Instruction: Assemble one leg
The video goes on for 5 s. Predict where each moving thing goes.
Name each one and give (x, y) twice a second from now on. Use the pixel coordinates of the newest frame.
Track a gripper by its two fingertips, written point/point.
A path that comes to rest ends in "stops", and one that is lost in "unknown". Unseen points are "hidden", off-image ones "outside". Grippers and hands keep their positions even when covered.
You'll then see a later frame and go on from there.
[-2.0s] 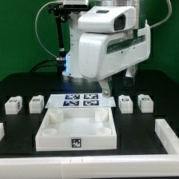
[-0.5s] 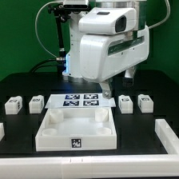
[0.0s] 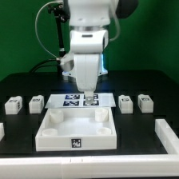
white square tabletop: (77, 129) (77, 129) (77, 130) (80, 131) (93, 133) (120, 138) (127, 141) stops
gripper: (89, 102)/(91, 92) (77, 122)/(76, 111) (76, 118)/(76, 114) (76, 117)/(76, 116) (89, 119)/(89, 118) (117, 124)/(116, 123) (116, 127)/(116, 125) (117, 132)/(115, 120) (117, 133)/(114, 120) (121, 114)/(127, 104) (140, 96)/(161, 90)

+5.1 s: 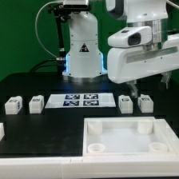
white table leg with tags: (146, 103) (146, 103) (146, 103) (146, 103) (146, 103) (148, 103) (149, 103) (148, 98) (141, 74) (147, 78) (152, 83)
gripper: (139, 96)/(161, 90) (141, 95)/(167, 91) (138, 95)/(163, 92) (138, 96)/(161, 94) (139, 99)/(163, 96) (140, 103)/(162, 101) (146, 102)/(156, 101) (145, 101)/(155, 100) (137, 73)/(148, 71) (139, 72)/(151, 69) (146, 70)/(159, 68)

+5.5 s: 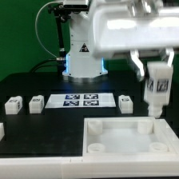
white table leg with tags: (158, 88) (159, 100) (160, 112) (161, 120) (162, 125) (161, 128) stops
gripper: (148, 77)/(164, 75) (147, 80)/(163, 79) (147, 102)/(162, 99) (152, 112)/(166, 109) (153, 117)/(167, 114) (147, 121)/(173, 116) (144, 121)/(175, 115) (145, 115)/(177, 109) (147, 120)/outside (149, 129)/outside (153, 126)/(171, 124)

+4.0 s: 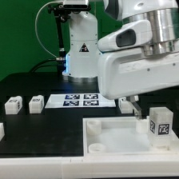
gripper: (147, 120)/outside (149, 129)/outside (153, 126)/(171, 124) (153, 126)/(167, 130) (158, 125)/(166, 131) (154, 119)/outside (149, 125)/outside (154, 125)/(172, 126) (155, 125)/(167, 129) (150, 123)/(173, 131) (144, 125)/outside

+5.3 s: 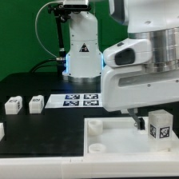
gripper: (146, 129)/outside (154, 127)/(172, 125) (154, 126)/(169, 129) (162, 124)/(167, 131) (154, 119)/outside (147, 123)/outside (150, 125)/outside (155, 124)/(173, 125) (156, 123)/(166, 128) (159, 121)/(167, 130) (151, 122)/outside

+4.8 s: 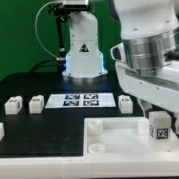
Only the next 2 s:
white square tabletop: (127, 141) (127, 140) (127, 140) (125, 139) (120, 139)
white table leg with tags: (160, 132) (160, 132) (159, 132) (157, 132) (151, 131)
gripper: (153, 119)/outside (147, 126)/outside (154, 129)/(176, 128) (144, 128)/(161, 131) (139, 127)/(156, 132)

